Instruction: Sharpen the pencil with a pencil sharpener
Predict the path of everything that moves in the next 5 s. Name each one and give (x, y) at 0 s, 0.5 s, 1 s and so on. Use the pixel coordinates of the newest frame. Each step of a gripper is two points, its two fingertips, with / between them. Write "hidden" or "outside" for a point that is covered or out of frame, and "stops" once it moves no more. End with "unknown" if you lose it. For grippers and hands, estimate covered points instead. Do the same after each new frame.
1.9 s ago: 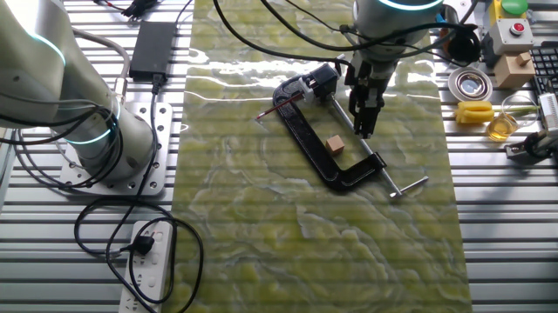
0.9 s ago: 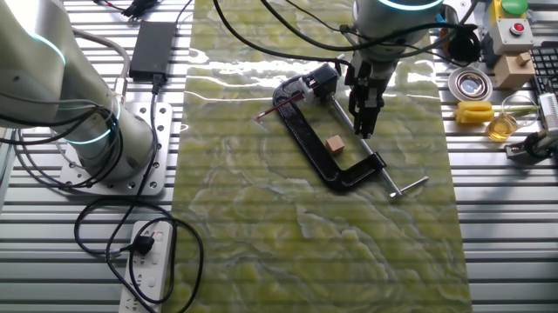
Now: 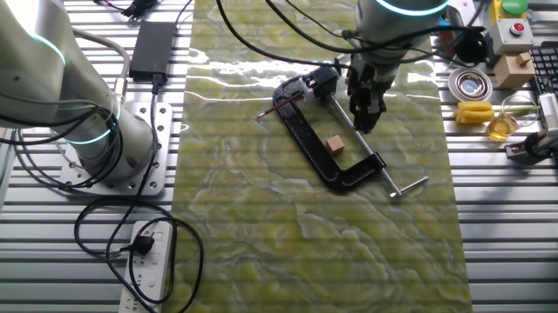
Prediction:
gripper: (352, 96)/(358, 128) (353, 107)/(356, 119) (354, 113)/(354, 113) (355, 113)/(355, 113) (354, 113)/(354, 113) (354, 113)/(354, 113) (358, 95)/(358, 95) (357, 69)/(357, 69) (355, 67)/(355, 67) (356, 67)/(356, 67) (357, 50)/(357, 50)

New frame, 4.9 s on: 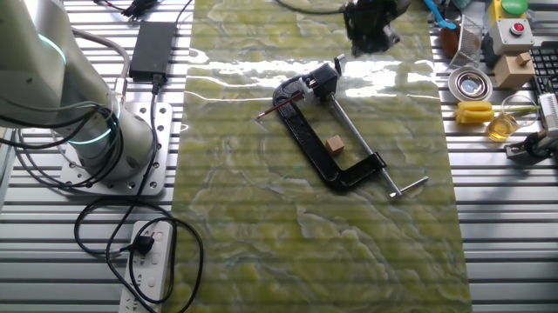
gripper: (357, 54)/(357, 54) (348, 47)/(348, 48) (340, 48)/(346, 54) (340, 53)/(346, 58) (339, 54)/(345, 59) (339, 53)/(345, 59) (339, 54)/(345, 60) (340, 56)/(343, 58) (340, 54)/(342, 57) (337, 54)/(339, 56) (335, 56)/(337, 58)

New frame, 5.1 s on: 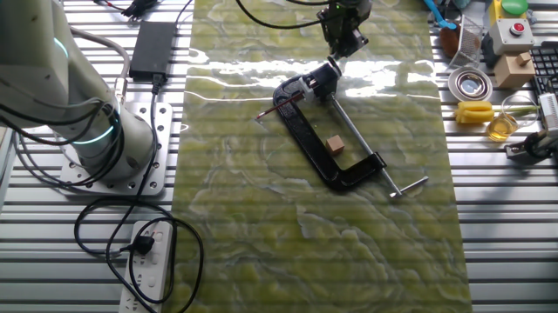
gripper: (335, 56)/(337, 58) (334, 58)/(337, 60) (334, 61)/(336, 64) (335, 64)/(338, 66) (337, 67)/(339, 70) (338, 73)/(340, 75) (341, 78)/(344, 80) (345, 81)/(347, 83) (350, 78)/(352, 80) (351, 72)/(353, 74) (351, 62)/(353, 65)

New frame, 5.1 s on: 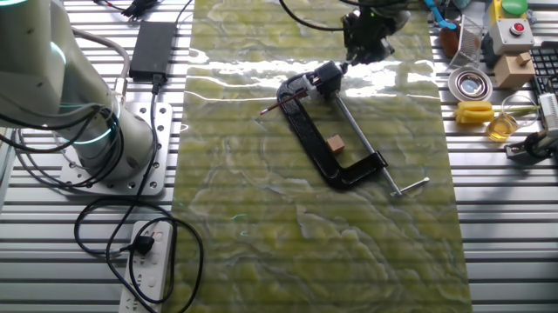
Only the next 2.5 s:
gripper: (350, 60)/(352, 63) (347, 54)/(349, 57) (348, 53)/(351, 56) (354, 37)/(362, 47) (359, 29)/(360, 29) (358, 25)/(358, 25)

